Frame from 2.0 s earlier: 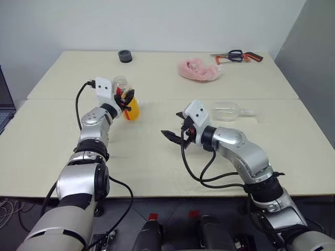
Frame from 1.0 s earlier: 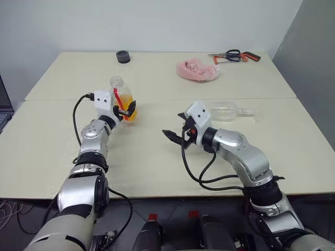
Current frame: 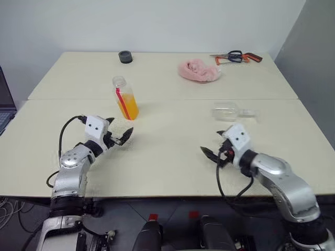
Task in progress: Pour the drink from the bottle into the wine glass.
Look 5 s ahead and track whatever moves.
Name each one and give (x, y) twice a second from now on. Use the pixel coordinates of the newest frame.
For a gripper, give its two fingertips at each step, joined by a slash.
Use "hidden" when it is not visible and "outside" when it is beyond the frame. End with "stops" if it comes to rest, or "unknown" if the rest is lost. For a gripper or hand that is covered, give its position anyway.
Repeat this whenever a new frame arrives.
clear bottle of orange drink: (126, 99) (125, 99) (124, 99) (123, 99) (121, 100) stops
clear wine glass: (234, 112) (234, 112) (233, 112) (232, 112) (224, 112) (205, 104) (191, 100) (192, 102) (192, 102) (191, 102) (179, 105)
left gripper: (115, 118)/(133, 127) (151, 123)/(163, 139) (174, 126)/(181, 146) (175, 126)/(182, 146) (167, 127)/(176, 145) (153, 122)/(164, 139) (142, 116)/(156, 133) (149, 116)/(161, 134) (147, 116)/(160, 133) (145, 115)/(158, 132) (140, 115)/(154, 131)
right gripper: (200, 146)/(216, 132) (226, 130)/(238, 115) (241, 118)/(249, 102) (241, 112)/(253, 99) (234, 108)/(254, 103) (206, 109)/(220, 106) (183, 113)/(195, 110) (178, 119)/(199, 113) (175, 119)/(198, 113) (183, 115)/(195, 113) (172, 118)/(183, 115)

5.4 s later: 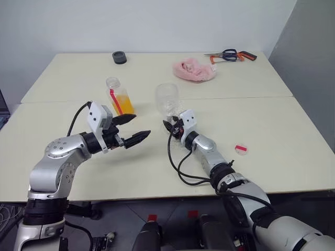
clear bottle of orange drink: (120, 100) (120, 100) (120, 100) (121, 100) (122, 99) (125, 99) (125, 98) (125, 98) (125, 98) (126, 98) (136, 84)
left gripper: (137, 115)/(151, 131) (139, 110)/(154, 126) (141, 108)/(156, 124) (133, 114)/(149, 128) (118, 119)/(136, 128) (112, 105)/(131, 113) (115, 100)/(136, 107) (115, 95)/(137, 101) (116, 93)/(134, 98) (117, 93)/(133, 97) (127, 80)/(144, 86)
right gripper: (163, 120)/(173, 116) (165, 125)/(179, 117) (171, 129)/(185, 120) (180, 138)/(194, 127) (183, 148)/(197, 133) (179, 151)/(192, 133) (178, 153)/(191, 134) (178, 153)/(191, 134) (178, 148)/(191, 129) (176, 140)/(191, 120) (178, 133)/(195, 113)

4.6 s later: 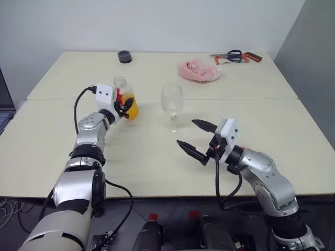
clear bottle of orange drink: (126, 98) (138, 81) (146, 74) (151, 71) (151, 69) (151, 67) (150, 64) (150, 62) (149, 60) stops
left gripper: (117, 93)/(133, 97) (130, 76)/(146, 83) (139, 68)/(154, 79) (150, 63)/(155, 80) (154, 60)/(153, 79) (154, 57)/(151, 77) (154, 54)/(151, 74) (154, 51)/(150, 71) (153, 49)/(149, 69) stops
right gripper: (176, 140)/(192, 120) (178, 131)/(195, 111) (189, 123)/(206, 103) (193, 119)/(211, 100) (194, 118)/(212, 99) (195, 119)/(213, 100) (196, 121)/(214, 102) (196, 124)/(213, 105) (195, 127)/(212, 107) stops

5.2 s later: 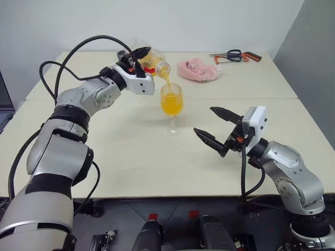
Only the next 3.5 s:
clear bottle of orange drink: (148, 58) (147, 64) (121, 83) (110, 99) stops
left gripper: (151, 48)/(148, 68) (147, 53)/(150, 71) (115, 78)/(128, 83) (102, 95)/(118, 98) (96, 100)/(118, 104) (97, 101)/(119, 106) (91, 110)/(114, 113) (84, 118)/(109, 121)
right gripper: (194, 128)/(210, 108) (191, 130)/(207, 109) (185, 137)/(200, 117) (178, 140)/(192, 118) (175, 141)/(188, 119) (177, 141)/(189, 118) (185, 142)/(200, 124) (194, 144)/(210, 131)

